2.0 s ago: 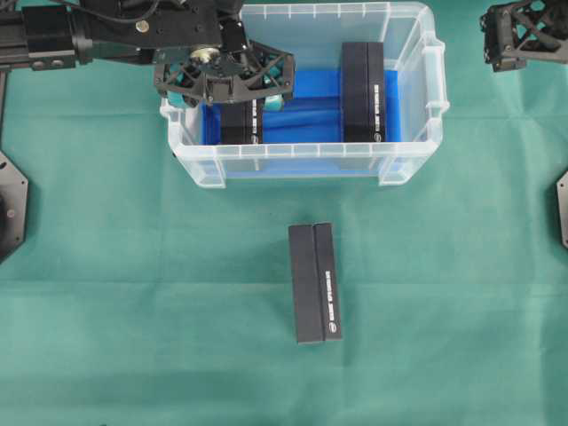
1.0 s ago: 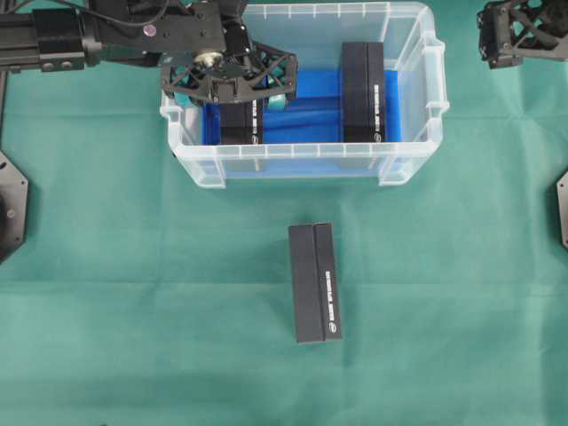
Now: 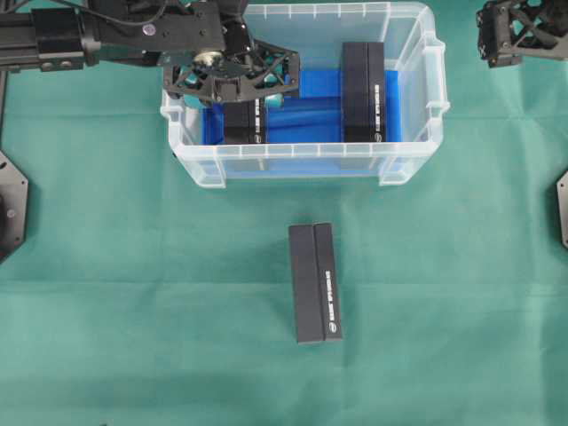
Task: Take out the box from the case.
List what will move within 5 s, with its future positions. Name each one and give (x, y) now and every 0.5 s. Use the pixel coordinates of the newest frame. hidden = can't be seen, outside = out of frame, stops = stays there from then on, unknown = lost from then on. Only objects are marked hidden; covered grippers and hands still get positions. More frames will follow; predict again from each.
black box: (245, 95) (240, 96) (228, 85) (208, 67) (193, 53) (193, 53) (193, 55) (200, 89) (193, 175) (184, 258) (191, 269)
robot's left gripper: (248, 93) (238, 96) (234, 75) (196, 38) (182, 22) (181, 22) (181, 22) (188, 63) (181, 160) (165, 255) (180, 261)
robot's right gripper: (520, 33) (518, 31) (513, 29) (509, 24) stops

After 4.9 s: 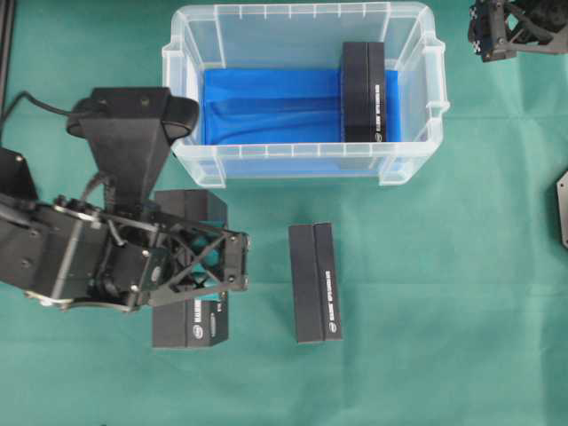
black box: (190, 269) (196, 268) (203, 275) stops
robot's left gripper: (177, 260) (184, 261) (198, 270) (199, 271) (200, 278) (199, 278) (186, 267) (167, 254) (94, 257) (35, 245) (35, 171)
robot's right gripper: (509, 24) (509, 24) (510, 24) (510, 25) (511, 25) (510, 27) (510, 27) (510, 27) (510, 27) (520, 29) (527, 32)

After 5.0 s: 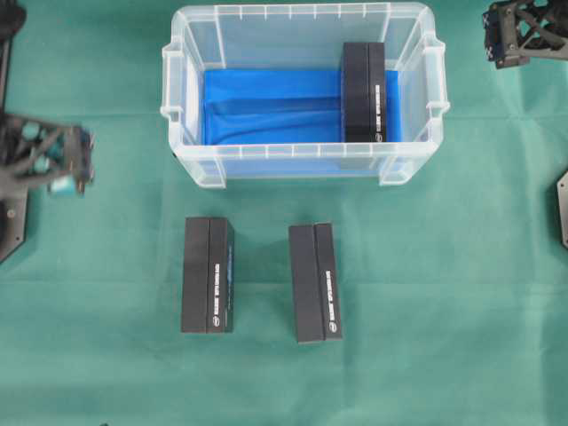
robot's left gripper: (35, 172) (30, 80) (34, 64) (36, 64) (38, 64) (42, 65) (47, 65) (54, 65) stops
robot's right gripper: (527, 32) (533, 38) (534, 39) (537, 47) (528, 51) (457, 60) (390, 63) (377, 67) (377, 67) (377, 66) (377, 72)

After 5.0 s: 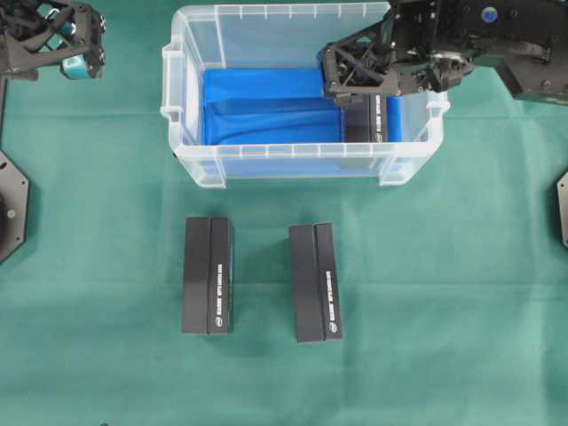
black box: (363, 96) (363, 96) (363, 96) (363, 96) (363, 96) (364, 96) (367, 95) (366, 93) (369, 88) (384, 69) (399, 52)
robot's left gripper: (55, 64) (56, 68) (56, 69) (56, 69) (57, 72) (58, 73) (58, 73) (58, 75) stops
robot's right gripper: (377, 72) (372, 78) (366, 83) (365, 93) (365, 101) (364, 99) (364, 99) (362, 94) (368, 84) (388, 47) (404, 19)

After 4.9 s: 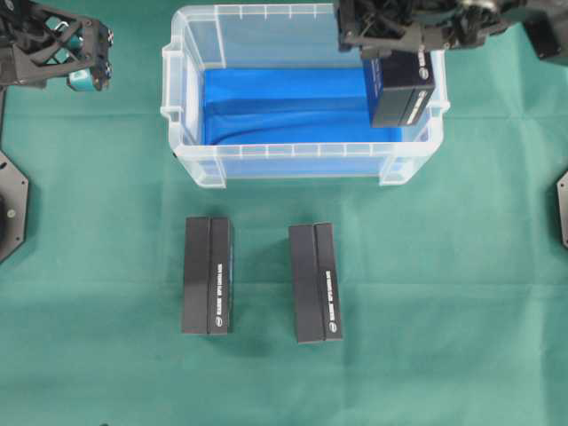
black box: (398, 53) (402, 46) (404, 58) (405, 70) (407, 97) (410, 170) (409, 232) (409, 252) (408, 262) (402, 280) (409, 276)
robot's right gripper: (401, 25) (406, 17) (406, 14) (404, 26) (408, 78) (416, 157) (425, 226) (434, 239) (420, 256) (413, 275) (417, 275)

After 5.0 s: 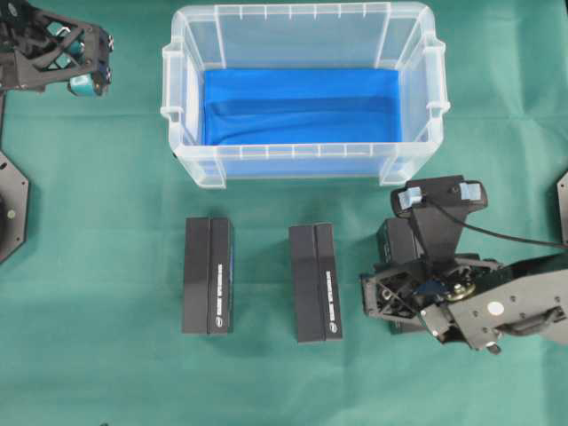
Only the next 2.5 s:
robot's right gripper: (417, 275) (412, 278) (415, 274) (415, 266) (431, 240) (466, 242)

